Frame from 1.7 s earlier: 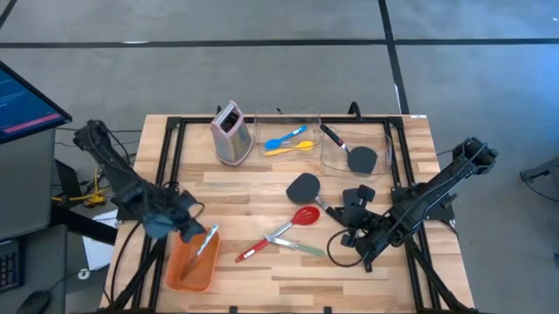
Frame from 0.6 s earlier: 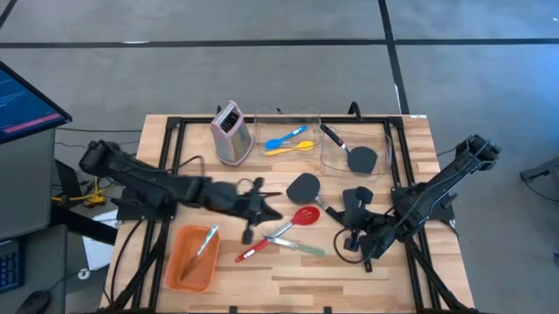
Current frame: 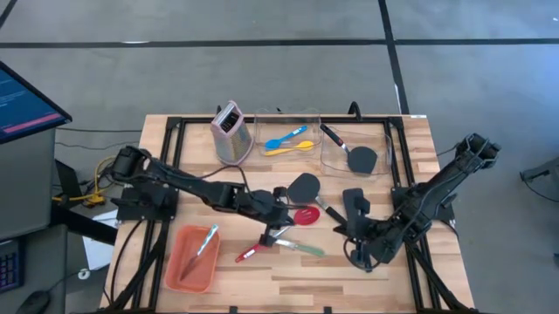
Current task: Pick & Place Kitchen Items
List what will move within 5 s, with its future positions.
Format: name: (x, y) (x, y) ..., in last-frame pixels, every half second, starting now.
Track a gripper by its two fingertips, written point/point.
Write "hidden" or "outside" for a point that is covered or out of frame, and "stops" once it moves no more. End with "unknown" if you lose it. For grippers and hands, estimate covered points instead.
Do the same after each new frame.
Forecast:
green-handled knife: (295, 245) (295, 245) (295, 245) (295, 245) (295, 245) (295, 244) (298, 236) (304, 224) (248, 193) (235, 206) (221, 220)
robot's left gripper: (295, 224)/(295, 225) (304, 226)/(304, 226) (302, 238)/(301, 239) (303, 238)/(299, 247) (300, 242)/(297, 251) (300, 245)/(298, 251) (299, 249)/(298, 251) (306, 227)/(306, 228) (255, 191)/(255, 192) (231, 210)/(231, 210) (225, 220)/(225, 220)
robot's right gripper: (334, 230)/(334, 230) (342, 242)/(342, 242) (357, 257)/(357, 257) (358, 258)/(358, 258) (358, 258)/(358, 258) (358, 258)/(358, 258) (358, 258)/(358, 258) (357, 256)/(357, 256) (357, 256)/(357, 256) stops

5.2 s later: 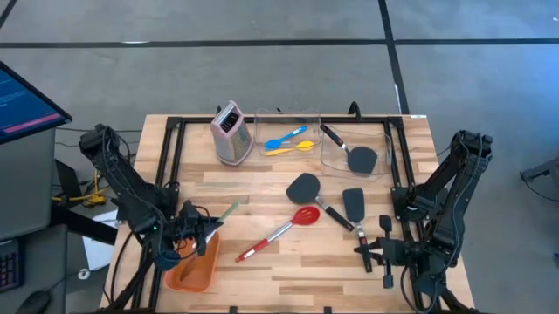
green-handled knife: (216, 225) (211, 232) (210, 237) (208, 243) (206, 249) (204, 256) stops
robot's left gripper: (222, 221)/(222, 221) (216, 230)/(216, 230) (215, 234)/(215, 235) (214, 241)/(215, 242) (213, 243)/(215, 247) (214, 240)/(215, 246) (218, 216)/(219, 223) (245, 212)/(246, 216) (270, 220)/(270, 220) (300, 210)/(300, 210) (295, 210)/(295, 210)
robot's right gripper: (355, 251)/(355, 251) (352, 243)/(352, 243) (348, 239)/(348, 239) (348, 239)/(348, 239) (348, 239)/(348, 239) (348, 239)/(348, 239) (348, 241)/(348, 241) (348, 241)/(348, 241) (345, 237)/(345, 237) (351, 241)/(351, 241) (354, 244)/(354, 244)

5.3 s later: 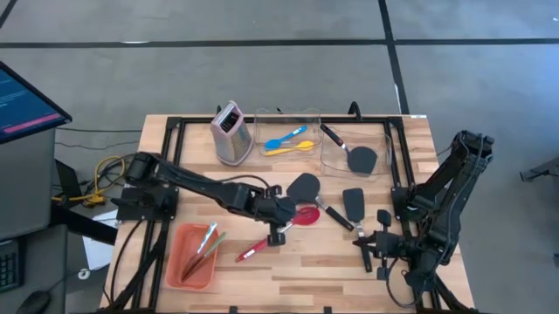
red slotted spoon: (280, 232) (280, 232) (281, 234) (282, 236) (282, 237) (283, 237) (283, 237) (286, 239) (289, 237) (291, 214) (293, 173)
robot's left gripper: (289, 219)/(289, 220) (284, 221)/(286, 228) (270, 225)/(273, 233) (272, 227)/(275, 234) (279, 221)/(281, 227) (275, 232)/(278, 238) (278, 238)/(280, 244) (281, 240)/(282, 243) (282, 240)/(282, 241) (289, 218)/(289, 218) (292, 171)/(292, 172)

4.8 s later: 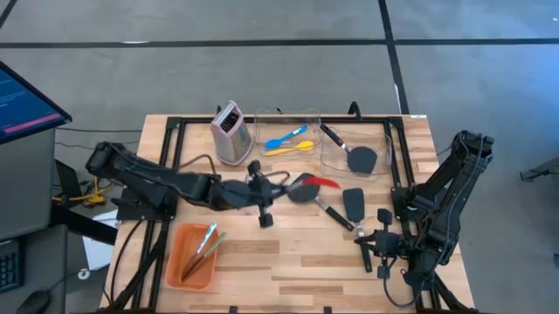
red slotted spoon: (290, 188) (298, 151) (306, 113) (302, 101) (300, 114) (297, 119) (298, 123) stops
robot's left gripper: (288, 191)/(288, 191) (292, 137)/(292, 138) (308, 110)/(308, 110) (299, 102)/(299, 102) (295, 116)/(295, 116) (292, 121)/(292, 122) (294, 115)/(297, 120) (306, 124)/(307, 127) (313, 179)/(313, 179) (308, 212)/(308, 212) (275, 198)/(275, 198)
robot's right gripper: (355, 242)/(355, 242) (355, 241)/(355, 241) (355, 240)/(355, 240) (355, 241)/(355, 241) (355, 241)/(355, 241) (355, 241)/(355, 241) (355, 241)/(355, 241) (355, 241)/(355, 241) (355, 241)/(355, 241) (352, 235)/(352, 235) (337, 214)/(337, 214)

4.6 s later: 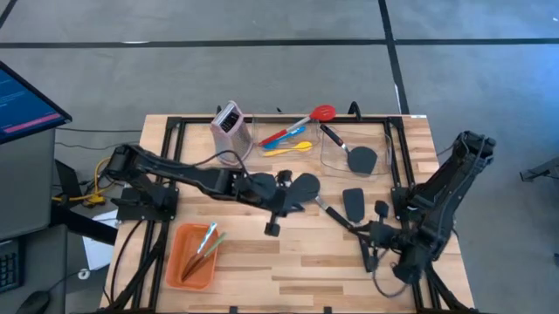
wide black spatula: (316, 199) (316, 199) (316, 199) (316, 199) (318, 197) (317, 197) (314, 195) (310, 190) (314, 177) (347, 138) (362, 134)
robot's left gripper: (305, 210)/(305, 210) (265, 197)/(265, 197) (229, 201)/(229, 201) stops
robot's right gripper: (349, 231)/(349, 231) (336, 211)/(336, 211) (324, 197)/(324, 197) (321, 194)/(324, 188) (317, 204)/(324, 194) (313, 201)/(321, 190) (314, 200)/(320, 191) (310, 198)/(311, 195) (311, 176)/(313, 173) (344, 138)/(346, 135) (357, 129)/(360, 128)

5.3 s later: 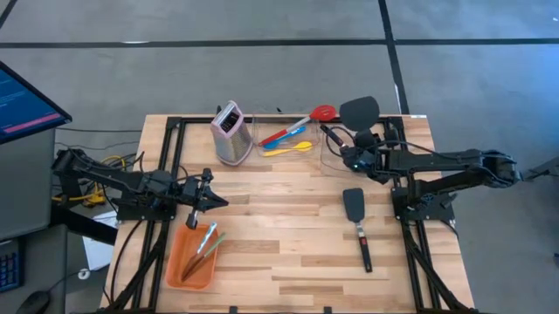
wide black spatula: (365, 134) (360, 136) (348, 140) (341, 139) stops
narrow black spatula: (358, 227) (358, 227) (358, 227) (358, 227) (358, 227) (358, 227) (358, 227) (355, 229) (351, 231) (348, 233) (337, 198)
robot's right gripper: (360, 130)/(364, 129) (357, 131)/(360, 130) (345, 138)/(354, 134) (336, 130)/(350, 122) (340, 160)/(351, 148) (350, 209)/(358, 204) (368, 235)/(378, 231) (358, 247)/(372, 240) (357, 248)/(369, 240) (358, 249)/(363, 245) (352, 225)/(357, 221)

